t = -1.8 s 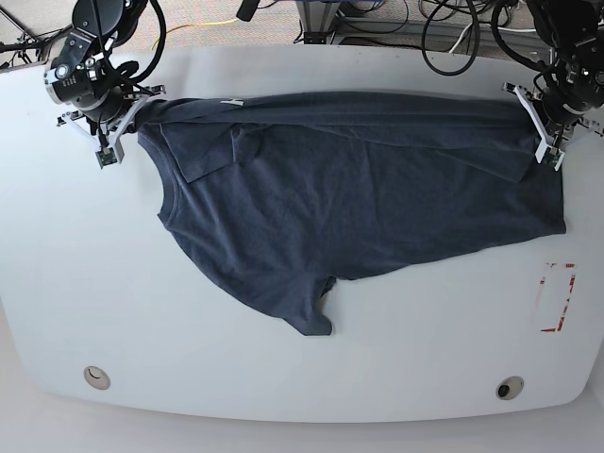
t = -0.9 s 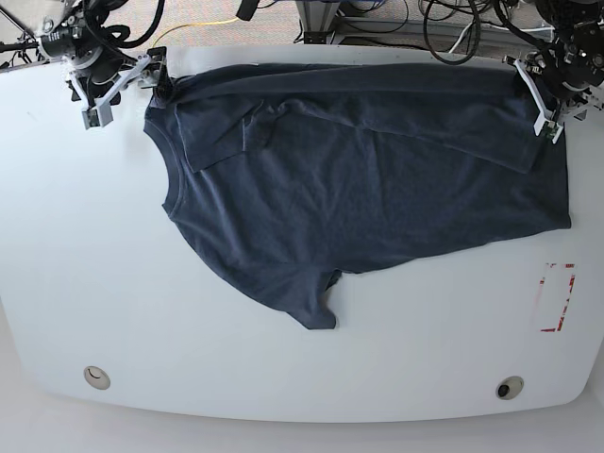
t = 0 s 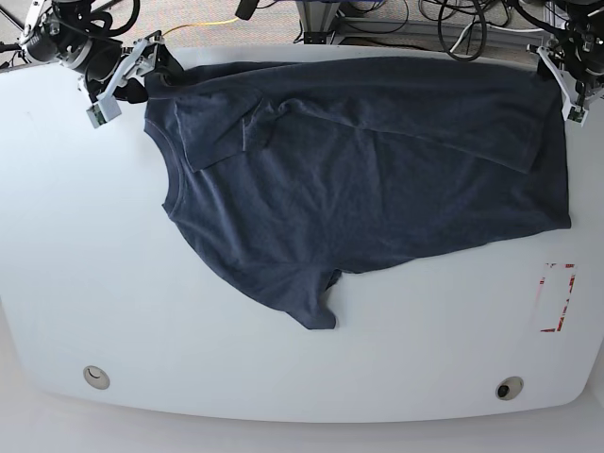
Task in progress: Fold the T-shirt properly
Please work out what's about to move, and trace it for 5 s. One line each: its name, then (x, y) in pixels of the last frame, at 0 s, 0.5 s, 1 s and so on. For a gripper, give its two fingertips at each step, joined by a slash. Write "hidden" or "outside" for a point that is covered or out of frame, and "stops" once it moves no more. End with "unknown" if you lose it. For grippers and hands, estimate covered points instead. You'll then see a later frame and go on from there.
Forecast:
robot's left gripper: (576, 96)/(549, 87) (587, 106)/(560, 97) (586, 110)/(559, 102) (585, 110)/(558, 102) (586, 110)/(558, 102) (585, 110)/(558, 102) (585, 110)/(558, 102) (586, 110)/(558, 102) (597, 114)/(570, 109) (576, 159)/(547, 156) (539, 172)/(511, 166)
robot's right gripper: (177, 88)/(146, 101) (171, 41)/(140, 56) (169, 110)/(138, 124) (208, 128)/(176, 144) (208, 134)/(186, 143) (209, 135)/(194, 141) (201, 146)/(201, 147) (200, 191)/(199, 191) (214, 198)/(214, 199) stops

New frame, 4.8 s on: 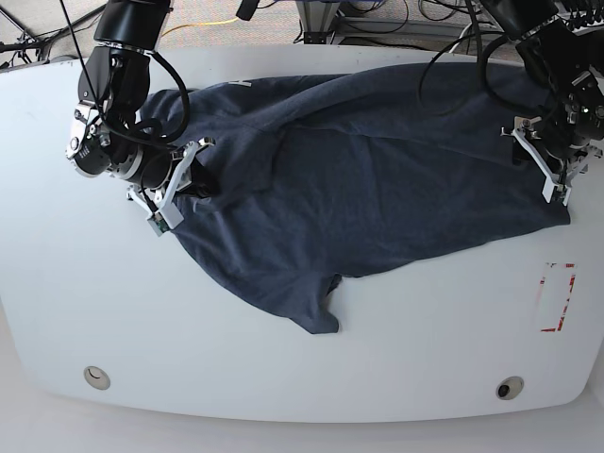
navy blue T-shirt: (348, 176) (348, 176) (348, 176) (351, 188) (355, 188) (354, 187) (353, 185) (353, 184) (353, 184) (352, 183) (347, 174)
robot's left gripper: (547, 175)/(519, 169) (534, 163)/(507, 158) (520, 164)/(519, 164) (557, 159)/(555, 158) (578, 141)/(576, 141) (590, 148)/(568, 143) outside/(577, 164) outside/(585, 150) (591, 116)/(561, 112) (562, 108)/(552, 107) (566, 102)/(560, 101)
robot's right gripper: (214, 195)/(213, 195) (214, 195)/(213, 196) (214, 196)/(213, 196) (209, 197)/(208, 197) (202, 191)/(201, 191) (208, 189)/(193, 195) (206, 148)/(168, 168) (172, 119)/(136, 133) (191, 117)/(155, 130) (180, 120)/(164, 125) (158, 96)/(157, 96)

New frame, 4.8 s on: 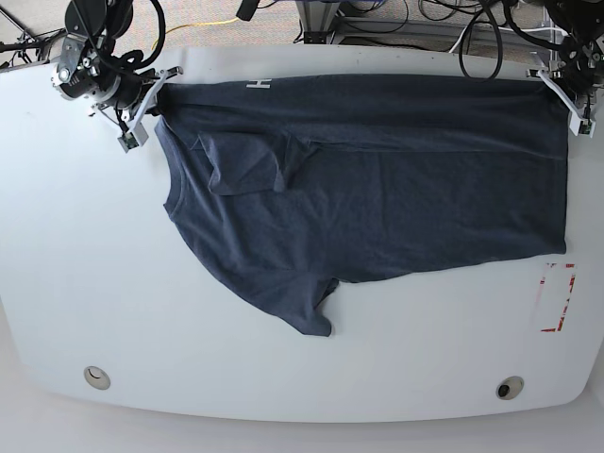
navy blue T-shirt: (351, 182) (342, 162) (339, 158) stops
robot's left gripper: (560, 106)/(554, 105) (569, 94)/(563, 93) (578, 97)/(558, 92) (590, 119)/(568, 112) (602, 141)/(581, 135) outside/(589, 139) outside outside/(581, 219) (559, 233)/(529, 236) (577, 232)/(547, 236) (556, 238)/(528, 243)
robot's right gripper: (164, 113)/(163, 114) (157, 80)/(155, 81) (165, 91)/(128, 105) (170, 153)/(132, 166) (151, 222)/(116, 225) (204, 241)/(173, 244) (229, 242)/(210, 245) (223, 241)/(221, 242) (218, 241)/(216, 241) stops

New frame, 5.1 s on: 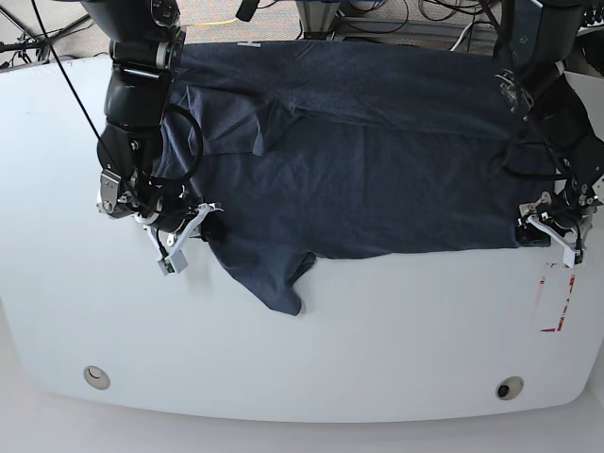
navy blue T-shirt: (336, 158) (335, 158) (334, 170) (331, 149) (327, 133) (324, 119) (322, 109) (322, 109) (316, 138) (314, 149) (314, 149)
robot's left gripper: (553, 240)/(524, 244) (529, 244)/(528, 244) (550, 253)/(548, 253) (555, 221)/(554, 220) (552, 169)/(551, 169) (551, 142)/(548, 141) (568, 165)/(540, 156) (542, 138)/(514, 129) (535, 152)/(509, 146) (532, 163)/(505, 157) (531, 163)/(505, 156)
robot's right gripper: (218, 238)/(216, 238) (217, 239)/(216, 239) (199, 260)/(197, 260) (183, 219)/(181, 220) (170, 167)/(168, 168) (179, 128)/(176, 129) (177, 132)/(130, 143) (191, 134)/(188, 135) (170, 143)/(166, 144) (136, 190)/(131, 191) (210, 223)/(178, 235)

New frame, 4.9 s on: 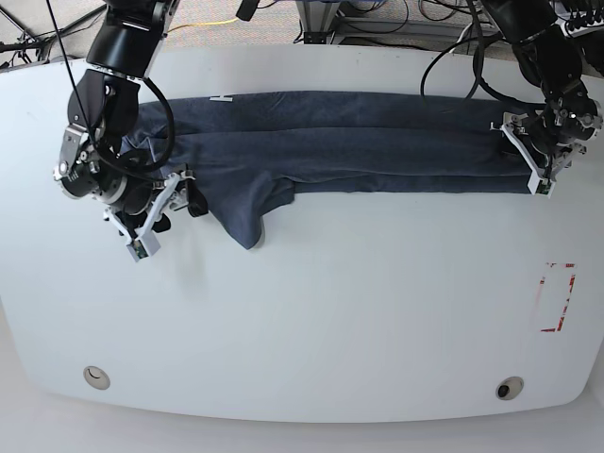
robot's left gripper: (532, 163)/(505, 157) (531, 162)/(505, 156) (532, 162)/(505, 156) (531, 162)/(505, 156) (530, 162)/(504, 156) (531, 161)/(504, 155) (530, 161)/(504, 155) (530, 161)/(504, 155) (534, 168)/(507, 162) (568, 164)/(537, 165) (549, 159)/(522, 161)
robot's right gripper: (194, 214)/(162, 225) (255, 225)/(226, 237) (255, 222)/(246, 226) (211, 221)/(210, 222) (197, 178)/(196, 179) (171, 149)/(139, 158) (207, 159)/(189, 167) (222, 174)/(213, 177) (215, 162)/(207, 165) stops

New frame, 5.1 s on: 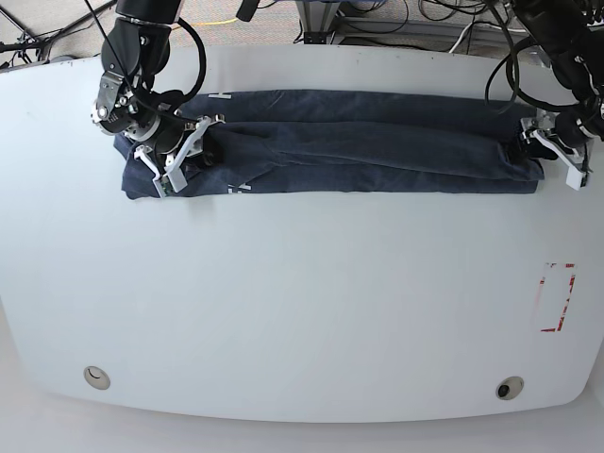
navy blue T-shirt: (325, 143) (325, 143) (325, 143) (325, 143) (326, 143) (322, 146) (301, 145) (279, 145) (270, 144) stops
robot's left gripper: (543, 161)/(516, 163) (538, 158)/(511, 160) (539, 155)/(517, 157) (532, 157)/(510, 159) (524, 158)/(521, 159) (509, 175)/(505, 174) (400, 157)/(396, 153) (346, 156)/(342, 151) (326, 168)/(320, 159) (301, 171)/(283, 143) (405, 188)/(384, 168)
robot's right gripper: (215, 162)/(207, 164) (215, 162)/(207, 164) (215, 162)/(207, 164) (216, 161)/(207, 164) (216, 161)/(207, 164) (216, 161)/(208, 164) (216, 161)/(208, 164) (216, 161)/(208, 164) (215, 162)/(207, 165) (215, 162)/(207, 165) (213, 164)/(194, 171)

